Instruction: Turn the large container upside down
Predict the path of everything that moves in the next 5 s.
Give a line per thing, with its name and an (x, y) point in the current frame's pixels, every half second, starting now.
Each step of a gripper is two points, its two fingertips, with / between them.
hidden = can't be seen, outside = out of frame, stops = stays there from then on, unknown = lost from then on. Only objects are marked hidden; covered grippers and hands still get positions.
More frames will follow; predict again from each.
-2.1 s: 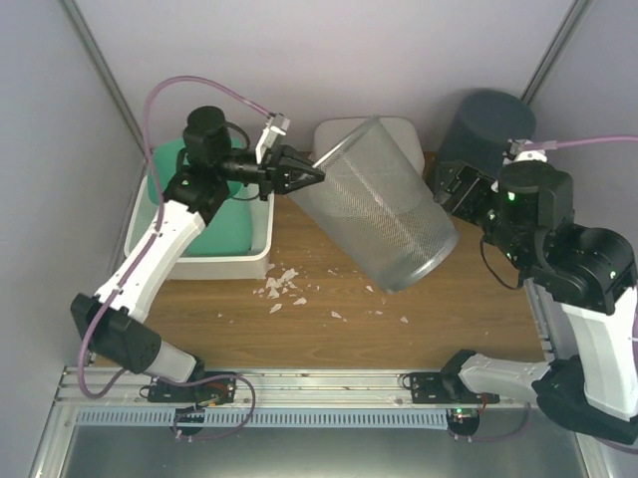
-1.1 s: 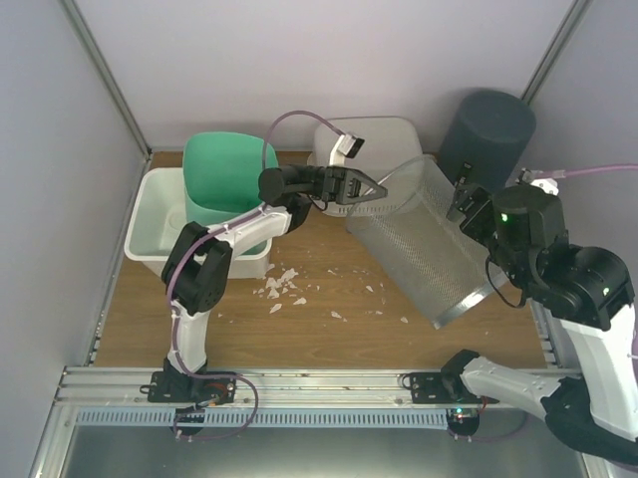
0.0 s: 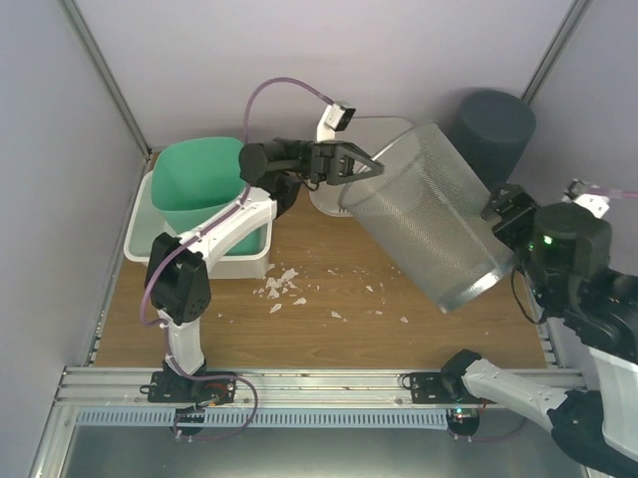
silver mesh wastebasket: (429, 215) (464, 255) (464, 272) (463, 285) (462, 279) (459, 278) (444, 278) (420, 287) (406, 287) (401, 285) (399, 283)
robot's left gripper: (382, 170)/(380, 170) (425, 199)/(424, 199) (430, 221)/(429, 219) (425, 234)/(424, 232) (415, 235)/(415, 233) (407, 242)/(406, 241) (401, 256)/(400, 244) (389, 275)/(390, 253) (376, 272)/(389, 255) (371, 255)/(390, 249) (377, 231)/(397, 232)
robot's right gripper: (499, 184)/(534, 215) (565, 167)/(597, 205) (545, 166)/(583, 204) (529, 175)/(570, 211) (519, 175)/(560, 211) (460, 184)/(506, 209) (453, 199)/(497, 222) (435, 212)/(478, 231) (423, 223)/(466, 239) (407, 212)/(449, 223) (301, 259)/(326, 242)

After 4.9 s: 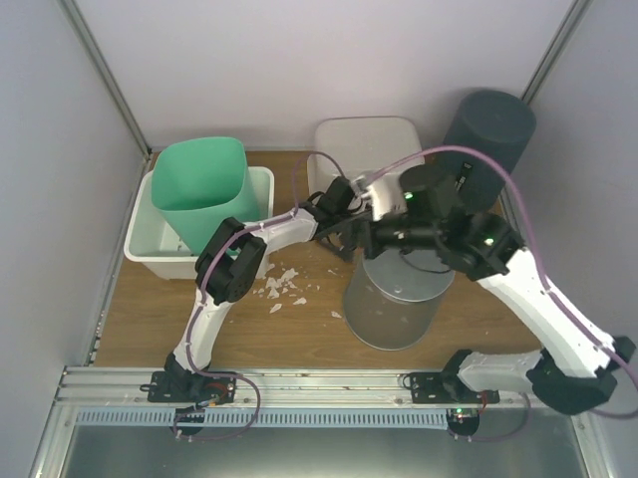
silver mesh wastebasket: (399, 283) (404, 280) (425, 261) (454, 232) (476, 218) (497, 219) stops
robot's left gripper: (374, 237)/(394, 237) (394, 178)/(416, 188) (336, 91)/(368, 105) (270, 88)/(305, 112) (263, 116)/(294, 143) (259, 123)/(290, 150) (253, 131)/(283, 157) (243, 136)/(268, 158) (234, 172)/(254, 190) (252, 165)/(265, 178) (244, 174)/(246, 175)
robot's right gripper: (313, 243)/(340, 228) (300, 338)/(333, 319) (357, 278)/(399, 284) (416, 234)/(454, 252) (459, 227)/(496, 248) (496, 233)/(535, 255) (473, 223)/(512, 245) (455, 212)/(493, 232) (444, 211)/(483, 228) (437, 212)/(475, 226) (434, 213)/(472, 226)

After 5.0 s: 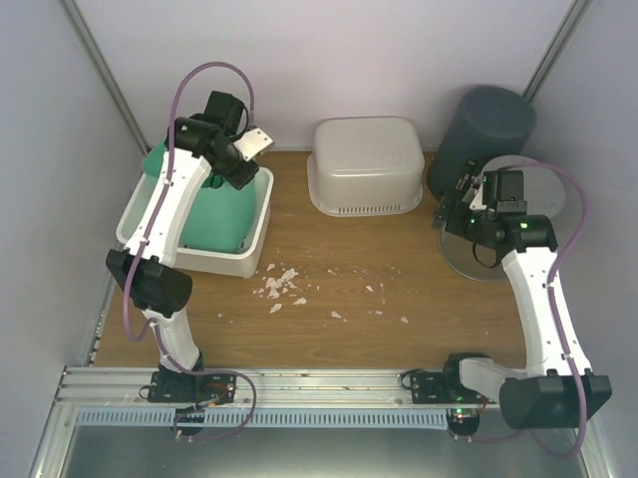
green plastic bin: (203, 189) (195, 163) (231, 141) (337, 162) (380, 204) (411, 256) (420, 276) (419, 268) (415, 262) stops
white slotted basket: (196, 217) (195, 205) stops
robot's left gripper: (245, 172)/(248, 175) (227, 176)/(227, 176) (246, 147)/(246, 147) (310, 136)/(310, 136) (343, 165)/(343, 165) (373, 209)/(373, 209) (382, 232)/(382, 232) (379, 227)/(379, 227) (369, 221)/(369, 221) stops
robot's right gripper: (435, 213)/(472, 227) (433, 212)/(470, 225) (445, 186)/(485, 200) (500, 151)/(550, 171) (457, 189)/(495, 202) (454, 196)/(490, 213) (453, 204)/(488, 222) (443, 232)/(476, 254) (447, 238)/(481, 264) (440, 220)/(473, 245) (440, 212)/(473, 236)

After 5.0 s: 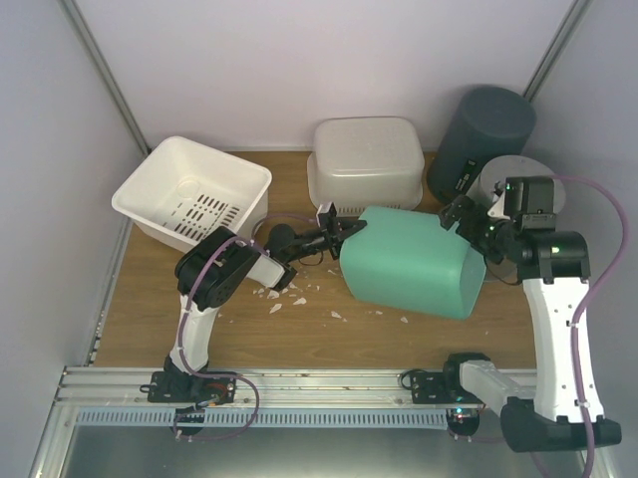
green plastic bin: (413, 262) (414, 272) (433, 289) (434, 289) (434, 288) (426, 286) (411, 281) (413, 279) (418, 275) (428, 278) (439, 280)
robot's left gripper: (367, 225)/(367, 225) (376, 252)/(375, 245) (377, 260)/(377, 260) (384, 273)/(384, 262) (399, 272)/(399, 272) (383, 260)/(383, 260) (373, 260)/(373, 260) (372, 260)/(372, 260) (370, 259)/(370, 259) (371, 270)/(372, 262) (382, 253)/(383, 246)
robot's right gripper: (440, 211)/(473, 236) (433, 201)/(466, 224) (438, 207)/(472, 229) (444, 231)/(481, 254) (450, 244)/(487, 268) (446, 255)/(483, 278) (444, 261)/(484, 279) (438, 256)/(473, 273) (445, 238)/(481, 255) (440, 227)/(473, 245) (460, 236)/(498, 259)

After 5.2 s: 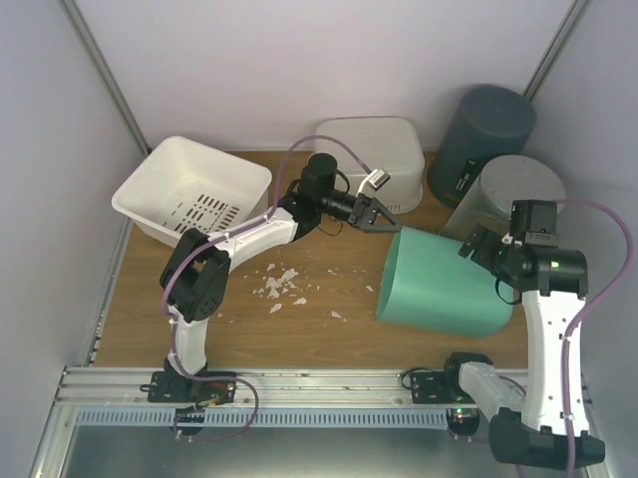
green plastic bin: (444, 282) (444, 284) (448, 282) (450, 281) (445, 279) (421, 269) (418, 269) (416, 268) (415, 268) stops
robot's left gripper: (400, 230)/(401, 228) (397, 255)/(403, 251) (389, 253)/(396, 250) (404, 265)/(412, 262) (409, 268)/(409, 268) (381, 250)/(381, 250) (379, 251)/(379, 251) (378, 249)/(378, 249) (378, 249)/(378, 249) (374, 249)/(374, 249) (374, 253)/(375, 249)
robot's right gripper: (468, 244)/(507, 268) (476, 247)/(515, 272) (473, 251)/(512, 275) (468, 259)/(507, 283) (466, 254)/(505, 278) (468, 256)/(509, 276) (451, 246)/(488, 263) (444, 242)/(477, 260) (449, 256)/(485, 275) (444, 247)/(477, 266) (445, 235)/(478, 253)

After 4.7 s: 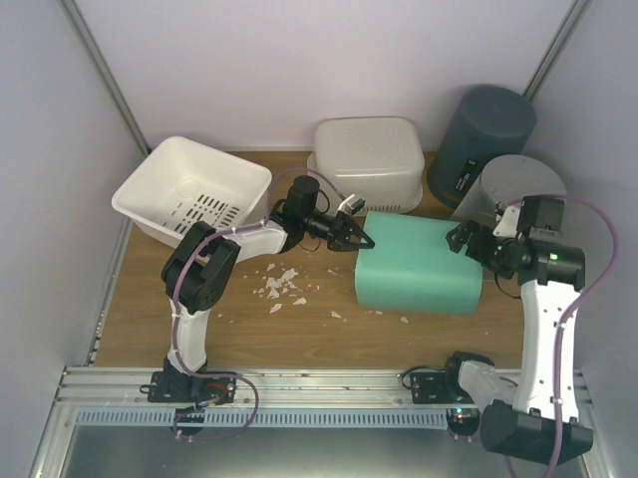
silver mesh wastebasket: (501, 218) (501, 218) (501, 218) (501, 218) (501, 218) (509, 216) (514, 215) stops
green plastic bin: (419, 263) (414, 264) (422, 269) (426, 271) (422, 267) (424, 259) (428, 258) (429, 268) (434, 258) (446, 262) (448, 293)
robot's left gripper: (373, 249)/(373, 247) (374, 257)/(377, 251) (380, 259)/(382, 256) (393, 260)/(393, 260) (385, 255)/(385, 255) (380, 252)/(380, 252) (378, 259)/(378, 259) (375, 271)/(375, 271) (378, 266)/(378, 266) (389, 268)/(389, 268) (393, 289)/(395, 277)
robot's right gripper: (448, 235)/(482, 254) (445, 226)/(479, 243) (453, 236)/(489, 255) (457, 262)/(495, 282) (450, 254)/(485, 274) (453, 232)/(486, 253) (454, 227)/(485, 248) (452, 230)/(480, 251) (455, 219)/(483, 237) (455, 212)/(484, 229) (442, 223)/(466, 239)

